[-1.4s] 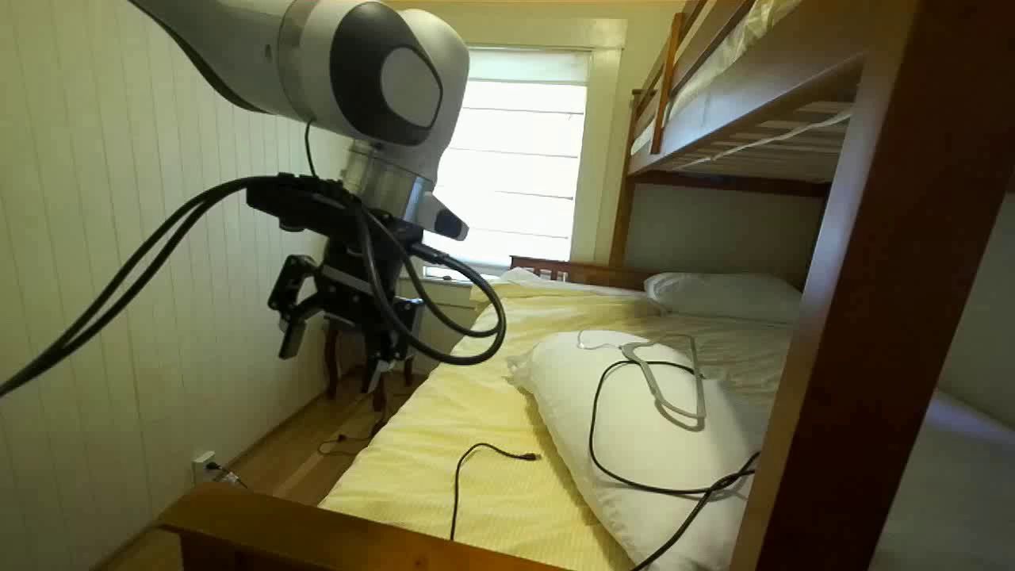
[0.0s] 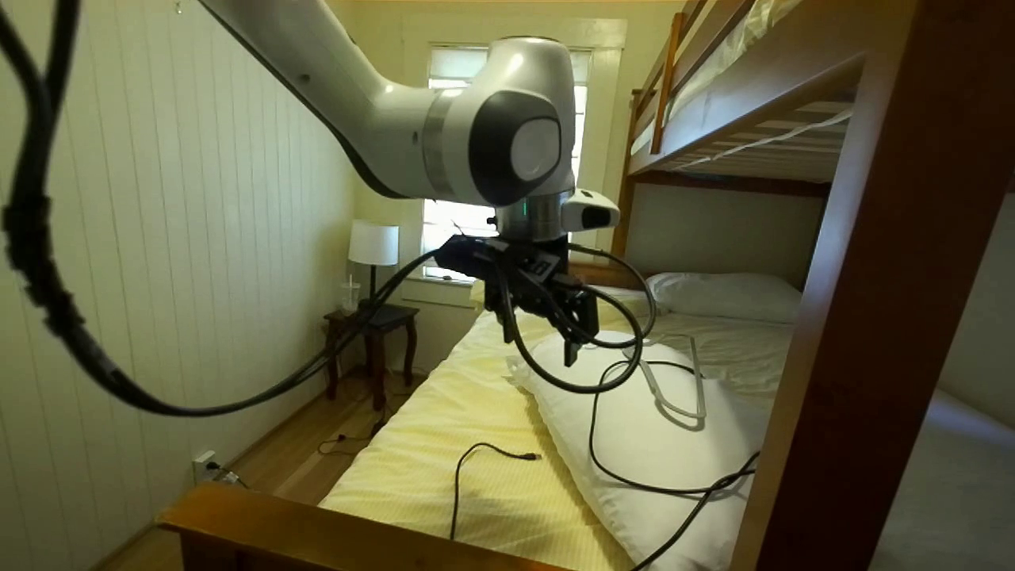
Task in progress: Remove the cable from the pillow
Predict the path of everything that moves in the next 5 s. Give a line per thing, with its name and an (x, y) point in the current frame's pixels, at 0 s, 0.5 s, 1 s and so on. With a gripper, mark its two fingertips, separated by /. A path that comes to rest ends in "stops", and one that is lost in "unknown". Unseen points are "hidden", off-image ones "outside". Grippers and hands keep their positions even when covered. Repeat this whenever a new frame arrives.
white clothes hanger: (663, 374) (663, 374) (663, 374) (646, 375) (382, 390) (566, 387) (670, 375) (655, 349) (642, 325) (633, 306) (624, 291)
black cable: (657, 447) (657, 447) (657, 447) (639, 448) (371, 457) (550, 451) (655, 446) (649, 442) stops
gripper: (568, 362)/(512, 342) (586, 367)/(534, 347) (639, 351)/(581, 344) (688, 343)/(632, 352) (677, 362)/(627, 374) (685, 374)/(649, 386) (674, 382)/(664, 385) (667, 359)/(664, 360) (628, 300)/(626, 301) (621, 286)/(619, 288) (632, 273)/(631, 275)

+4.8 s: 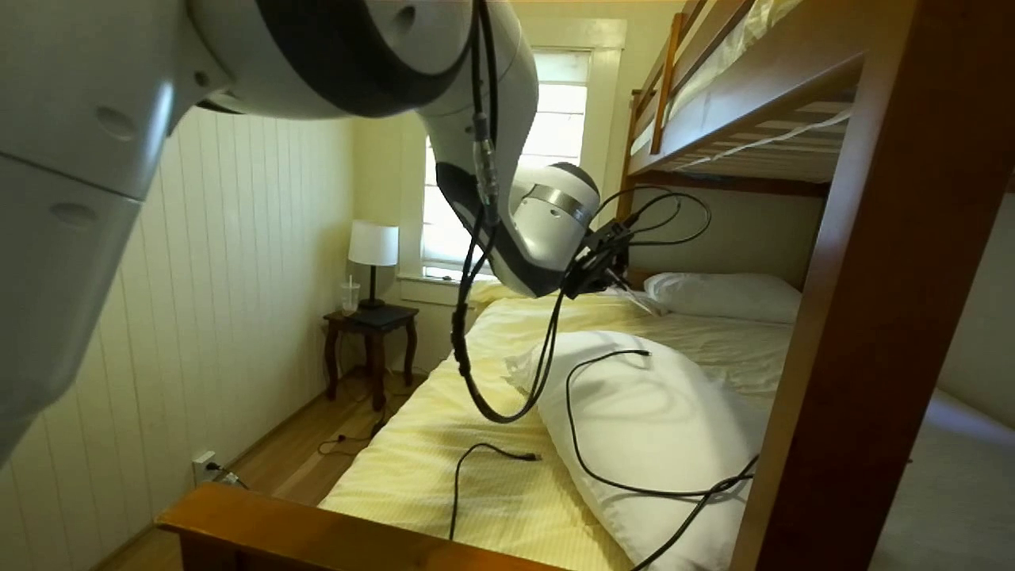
white clothes hanger: (628, 295) (619, 286) hidden hidden hidden hidden hidden hidden hidden (536, 351) (536, 351)
gripper: (625, 283)/(623, 285) (627, 266)/(626, 268) (600, 273)/(599, 275) (597, 272)/(597, 273) (579, 288)/(579, 290) (576, 285)/(577, 299) (566, 272)/(565, 302) (594, 287)/(588, 319) (566, 299)/(552, 324) (530, 294)/(506, 308) (532, 312)/(489, 313)

